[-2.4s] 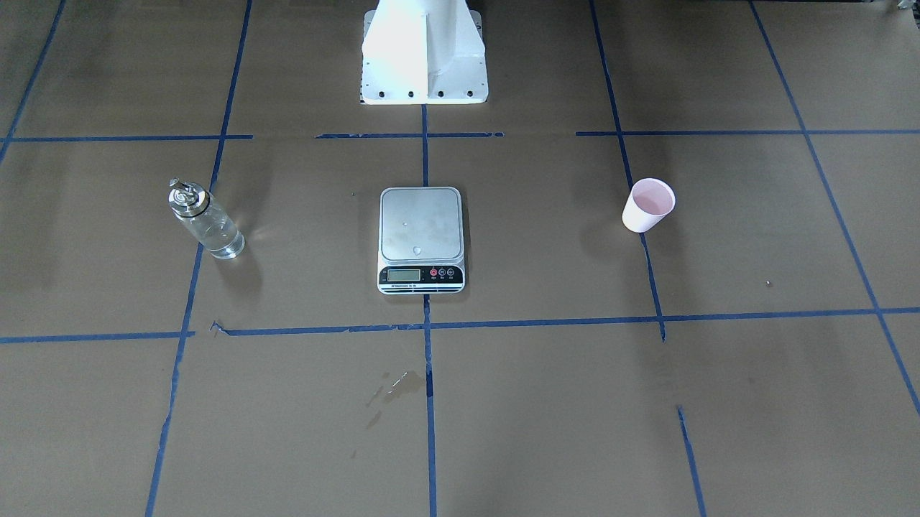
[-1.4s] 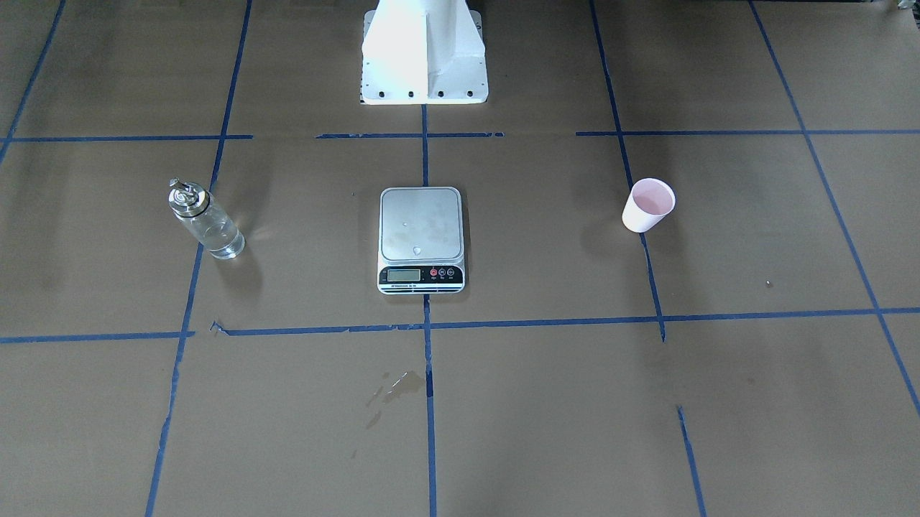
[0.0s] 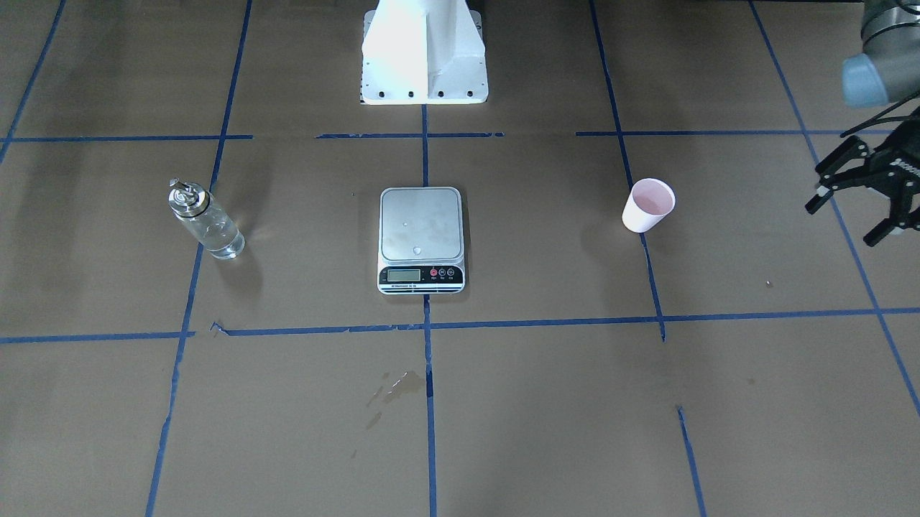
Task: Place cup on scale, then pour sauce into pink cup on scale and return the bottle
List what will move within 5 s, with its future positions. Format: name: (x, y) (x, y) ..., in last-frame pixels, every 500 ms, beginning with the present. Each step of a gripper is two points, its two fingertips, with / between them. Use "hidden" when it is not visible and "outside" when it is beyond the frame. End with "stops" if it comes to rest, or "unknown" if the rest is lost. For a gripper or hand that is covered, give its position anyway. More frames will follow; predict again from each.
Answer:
pink cup: (648, 205) (648, 205) (648, 205) (648, 205) (630, 211) (609, 218) (584, 224) (509, 222) (435, 220) (420, 216) (420, 213)
robot's left gripper: (865, 243)/(810, 213) (762, 233)/(713, 218) (704, 216)/(661, 206) (693, 213)/(659, 205) (671, 211)/(665, 209) (663, 209)/(662, 208) (604, 227)/(603, 226) (490, 229)/(488, 229) (447, 219)/(446, 219) (444, 214)/(443, 214) (444, 212)/(442, 212)

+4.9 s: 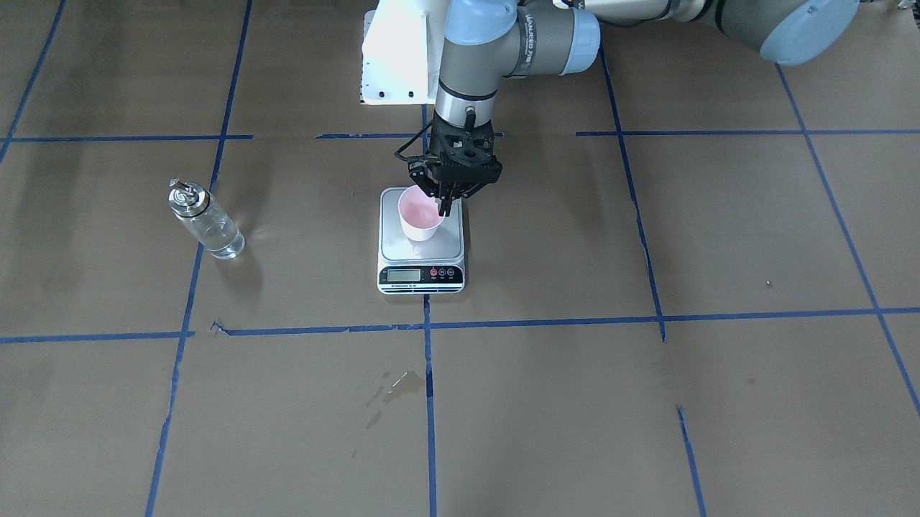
robot's left gripper: (444, 212)/(442, 212) (448, 212)/(439, 212) (469, 207)/(431, 205) (536, 216)/(480, 207) (698, 247)/(634, 235) outside/(858, 241) outside outside outside stops
robot's right gripper: outside outside outside outside outside outside (4, 214)/outside (116, 174)/(62, 186) (199, 150)/(146, 156) (228, 178)/(176, 180) (240, 197)/(190, 200)

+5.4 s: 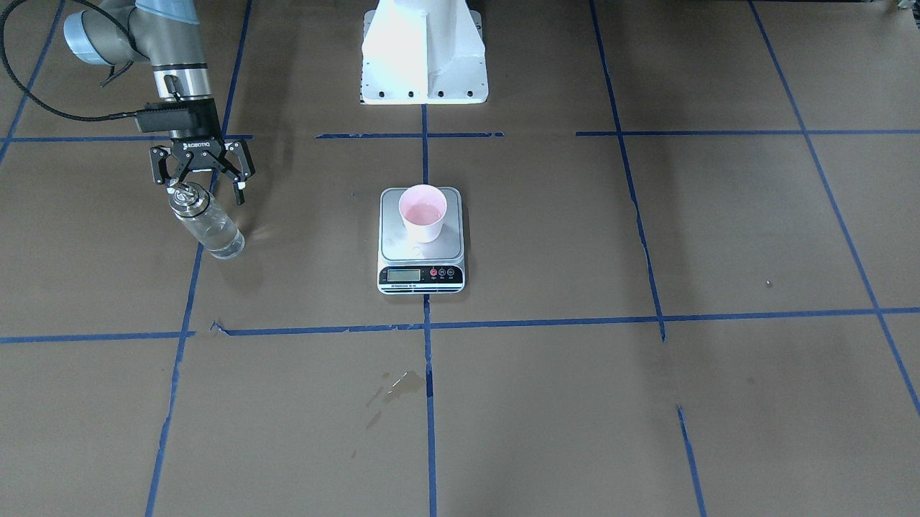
clear glass bottle with metal spout: (207, 221) (207, 221) (207, 221) (204, 221) (198, 220) (198, 225) (199, 231) (200, 238) (247, 231) (273, 231) (295, 233)
robot's right gripper: (241, 204)/(190, 208) (236, 219)/(182, 223) (236, 226)/(181, 229) (227, 234)/(184, 237) (222, 235)/(182, 237) (221, 231)/(177, 236) (213, 245)/(166, 251) (224, 256)/(176, 261) (265, 254)/(221, 256) (308, 249)/(277, 247) (316, 253)/(296, 247)

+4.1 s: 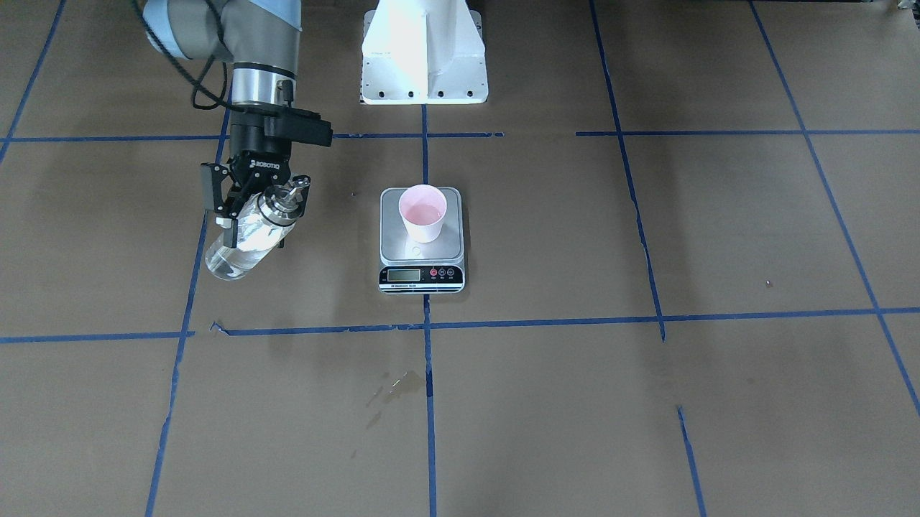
clear glass bottle with metal spout: (256, 230) (277, 231) (299, 233) (315, 229) (320, 221) (319, 221) (319, 221) (320, 221) (320, 221) (324, 223) (329, 224)
robot's right gripper: (274, 252)/(233, 253) (312, 251)/(283, 248) (316, 254)/(298, 247) (324, 246)/(315, 234) (324, 243)/(322, 228) (322, 243)/(323, 227) (322, 243)/(324, 227) (323, 242)/(325, 227) (323, 243)/(324, 228) (327, 244)/(324, 230) (340, 245)/(324, 235)

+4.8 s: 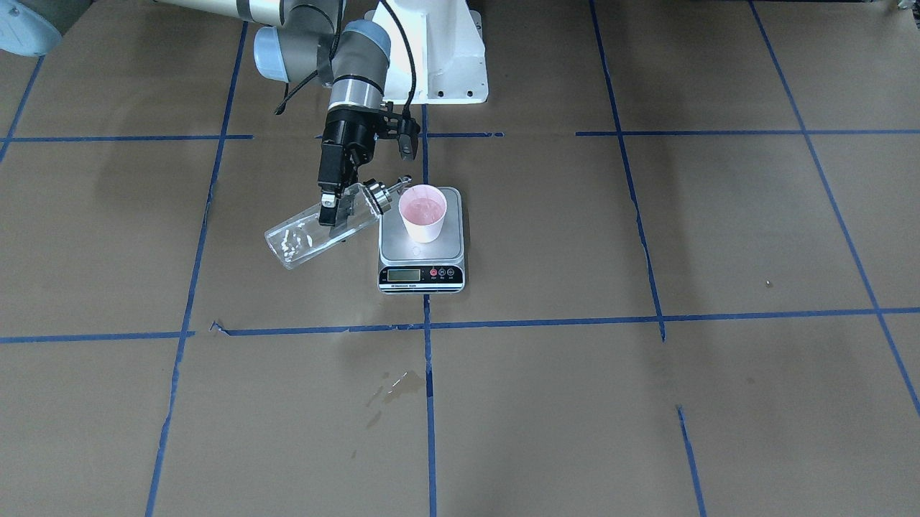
clear glass bottle with metal spout: (328, 224) (331, 224) (321, 222) (280, 217) (238, 211) (214, 209) (207, 210) (204, 212) stops
robot's right gripper: (335, 245)/(325, 233) (343, 246)/(317, 238) (350, 234)/(309, 233) (327, 222)/(283, 224) (286, 227)/(245, 226) (213, 230)/(173, 230) (218, 228)/(179, 228) stops

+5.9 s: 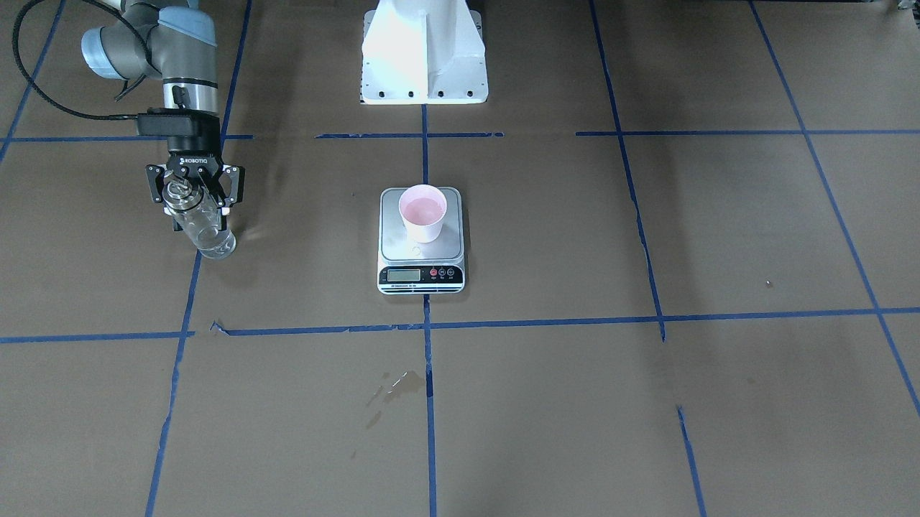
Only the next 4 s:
robot's right gripper: (221, 231)/(183, 231) (223, 231)/(180, 230) (230, 226)/(176, 225) (238, 218)/(185, 219) (243, 205)/(191, 206) (215, 193)/(162, 194) (172, 182)/(116, 187) (100, 204)/(39, 211) outside

